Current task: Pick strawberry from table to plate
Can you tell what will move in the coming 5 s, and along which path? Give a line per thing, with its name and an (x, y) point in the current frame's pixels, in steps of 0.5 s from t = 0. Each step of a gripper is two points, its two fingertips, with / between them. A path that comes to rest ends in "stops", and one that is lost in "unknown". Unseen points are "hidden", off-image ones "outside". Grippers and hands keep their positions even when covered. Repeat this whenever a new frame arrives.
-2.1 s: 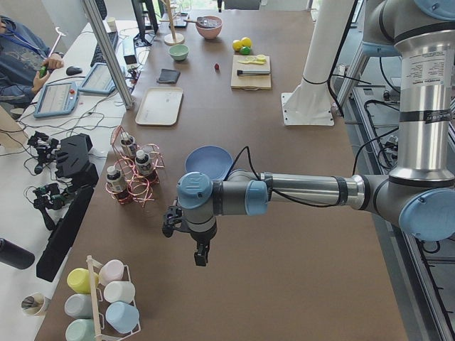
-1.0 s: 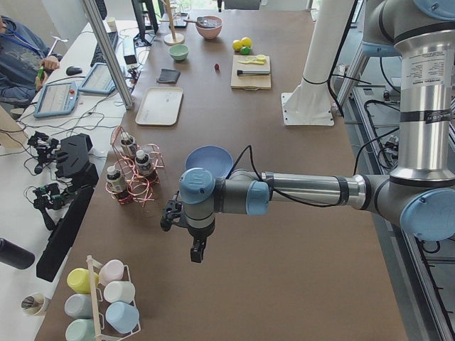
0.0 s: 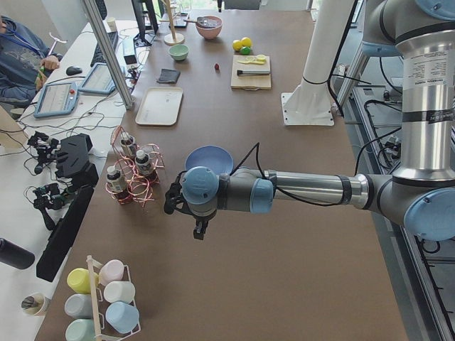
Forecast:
blue plate: (209, 164) (209, 164) (209, 164) (209, 164) (209, 164) (209, 164) (209, 163) (207, 147) (204, 130) (204, 114) (208, 105)
robot's left gripper: (202, 232)/(209, 206) (189, 214)/(199, 190) (191, 195)/(199, 172) (191, 188)/(198, 168) (201, 188)/(207, 171) (201, 193)/(208, 176) (201, 188)/(206, 179) (203, 183)/(204, 183) (201, 163)/(201, 162) (196, 131)/(196, 130) (202, 120)/(203, 120)

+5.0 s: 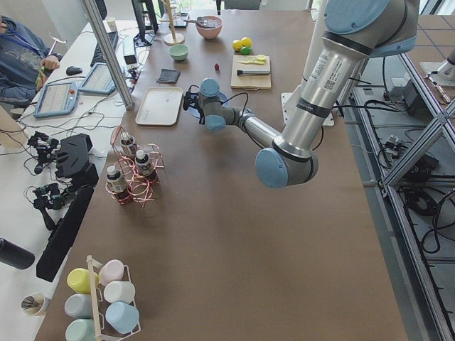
blue plate: (208, 104) (213, 105) (217, 106) stops
robot's left gripper: (202, 121)/(202, 120) (208, 120)/(208, 120) (211, 119)/(211, 119) (208, 122)/(212, 111) (197, 135)/(202, 119) (175, 164)/(184, 147) (158, 192)/(173, 172) (176, 220)/(187, 196) (183, 224)/(193, 200) stops
robot's right gripper: (217, 14)/(217, 8) (217, 14)/(217, 8) (216, 14)/(216, 9) (211, 13)/(210, 7) (203, 20)/(201, 13) (199, 38)/(199, 30) (202, 53)/(202, 45) (208, 61)/(208, 54) (213, 67)/(213, 59) (215, 70)/(215, 63) (215, 70)/(215, 67)

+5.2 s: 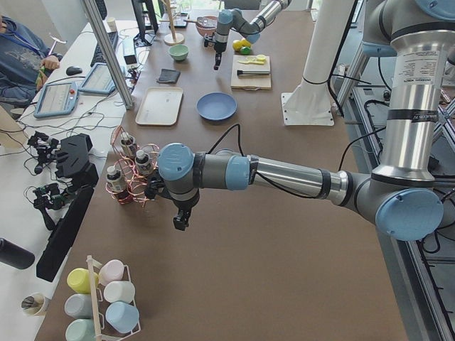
robot's left gripper: (186, 225)/(195, 200) (187, 226)/(197, 202) (192, 230)/(201, 206) (193, 231)/(202, 206) (193, 231)/(202, 206) (193, 231)/(202, 206) (196, 233)/(205, 208) (199, 236)/(207, 211) (204, 248)/(211, 223) stops
robot's right gripper: (214, 69)/(214, 67) (211, 75)/(212, 73) (215, 90)/(216, 87) (215, 106)/(216, 103) (217, 109)/(219, 106) (216, 108)/(218, 105) (212, 108)/(217, 100) (201, 93)/(206, 84) (196, 64)/(198, 55) (201, 36)/(200, 27) (211, 13)/(209, 5)

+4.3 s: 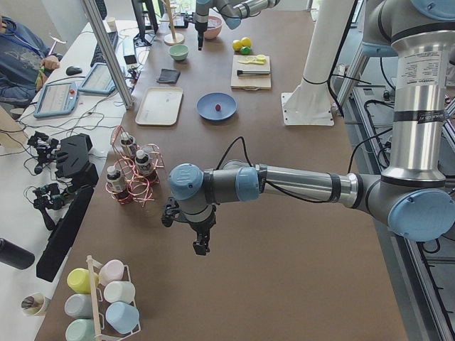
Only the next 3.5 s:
robot's right gripper: (198, 50)/(198, 40) (206, 23)/(204, 14) (217, 7)/outside (223, 4)/outside (224, 5)/outside stops

